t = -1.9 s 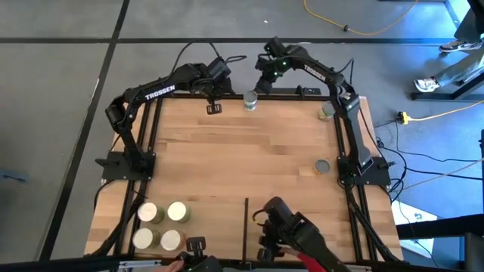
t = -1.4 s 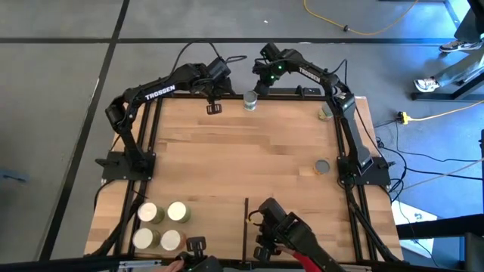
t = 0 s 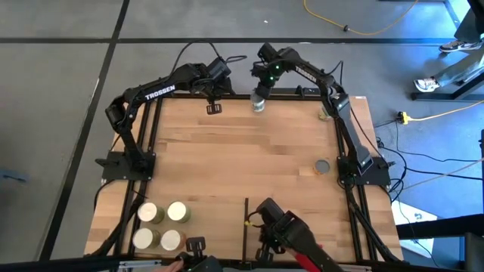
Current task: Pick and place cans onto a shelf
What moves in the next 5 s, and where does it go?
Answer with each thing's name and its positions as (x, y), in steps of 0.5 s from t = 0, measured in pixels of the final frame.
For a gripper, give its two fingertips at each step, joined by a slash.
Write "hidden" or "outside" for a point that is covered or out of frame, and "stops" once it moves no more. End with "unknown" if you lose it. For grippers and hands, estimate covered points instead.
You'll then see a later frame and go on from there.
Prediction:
white can with grey lid: (258, 102) (261, 96) (246, 112) (223, 147) (216, 178) (215, 195) (214, 191) (215, 203) (215, 209) stops
robot's left gripper: (219, 94)/(219, 95) (215, 97)/(215, 98) (203, 96)/(203, 97) (187, 107)/(187, 108) (181, 118)/(181, 119) stops
robot's right gripper: (258, 93)/(258, 93) (263, 84)/(263, 84) (248, 102)/(248, 101) (220, 138)/(220, 137) (214, 171)/(214, 170) (211, 186)/(211, 185) (211, 175)/(211, 175) (210, 192)/(210, 191) (210, 201)/(210, 200) (210, 202)/(208, 198) (207, 200)/(205, 197)

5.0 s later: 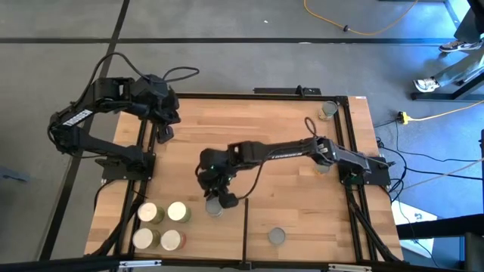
robot's left gripper: (181, 120)/(181, 121) (183, 131)/(183, 131) (215, 171)/(215, 171) (230, 196)/(230, 196) (225, 205)/(225, 205) (219, 212)/(219, 212) (222, 186)/(222, 186) (223, 150)/(223, 150) (217, 122)/(217, 122) (212, 105)/(212, 105) (215, 101)/(215, 101)
robot's right gripper: (207, 200)/(205, 197) (217, 162)/(217, 162) (268, 107)/(268, 107) (282, 103)/(282, 103) (283, 106)/(283, 106) (283, 106)/(283, 106) (303, 88)/(303, 88) (314, 72)/(314, 72) (321, 94)/(322, 94) (320, 101)/(323, 100) (323, 106)/(325, 105)

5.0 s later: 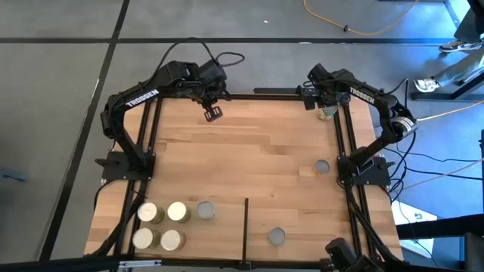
pale green can with grey lid: (327, 111) (327, 111) (327, 111) (322, 105) (292, 103) (257, 127) hidden hidden (245, 156) stops
robot's left gripper: (215, 101)/(215, 101) (215, 101)/(215, 101) (215, 101)/(215, 101) (215, 101)/(215, 101) (215, 101)/(215, 101) (207, 118)/(207, 118) (203, 121)/(203, 121) (204, 123)/(204, 123) (205, 126)/(205, 126) (221, 138)/(220, 138) (238, 143)/(237, 147)
robot's right gripper: (323, 106)/(325, 105) (321, 107)/(324, 106) (323, 109)/(326, 108) (320, 107)/(320, 107) (290, 98)/(290, 98) (256, 127)/(256, 127) (246, 158)/(246, 157) (245, 162)/(245, 159) (244, 151)/(244, 147) (267, 138)/(267, 134) (292, 114)/(292, 110)

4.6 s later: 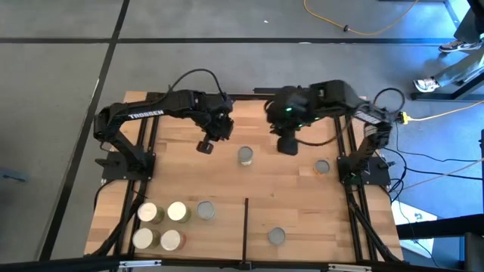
pale green can with grey lid: (245, 156) (245, 155) (245, 155) (245, 155) hidden hidden hidden hidden hidden (200, 237) (200, 238)
robot's left gripper: (224, 139)/(224, 140) (239, 147)/(237, 150) (243, 158)/(241, 161) (243, 156)/(241, 159) (243, 155)/(243, 155) (238, 147)/(238, 147) (224, 179)/(224, 179) (203, 235)/(203, 235) (205, 248)/(205, 248) (205, 250)/(205, 250) (203, 246)/(203, 246)
robot's right gripper: (271, 133)/(271, 129) (296, 112)/(297, 108) (305, 109)/(306, 105) stops

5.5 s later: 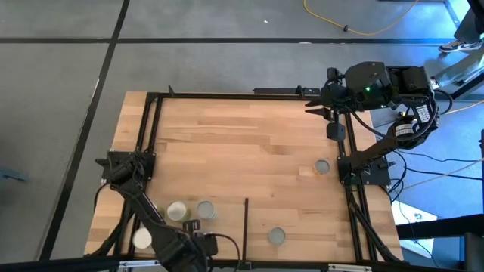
robot's left gripper: (201, 249)/(201, 251) (203, 247)/(203, 249) (199, 251)/(199, 253) (199, 248)/(199, 250) (199, 241)/(199, 243) (207, 193)/(207, 194) (206, 171)/(206, 173) (200, 167)/(200, 169) stops
robot's right gripper: (305, 112)/(305, 107) (305, 112)/(305, 107) (305, 118)/(305, 113) (305, 118)/(305, 113) (305, 118)/(305, 113) (314, 119)/(314, 114) (327, 170)/(326, 166) (298, 204)/(296, 200) (283, 227)/(281, 223) (279, 228)/(278, 225) (278, 229)/(277, 225)

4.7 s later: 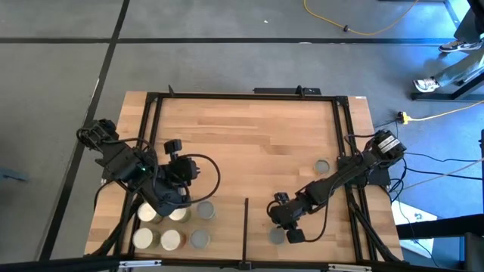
can with grey lid: (277, 236) (277, 236) (278, 236) (276, 224) (275, 212) (251, 199) (235, 197) (229, 203) (228, 207) stops
robot's right gripper: (277, 229)/(276, 225) (277, 229)/(276, 226) (277, 231)/(276, 228) (274, 224)/(274, 224) (274, 205)/(274, 205) (255, 184)/(255, 184) (233, 188)/(233, 187) (227, 195)/(227, 195) (226, 201)/(226, 201) (228, 203)/(228, 202) (229, 206)/(228, 203)

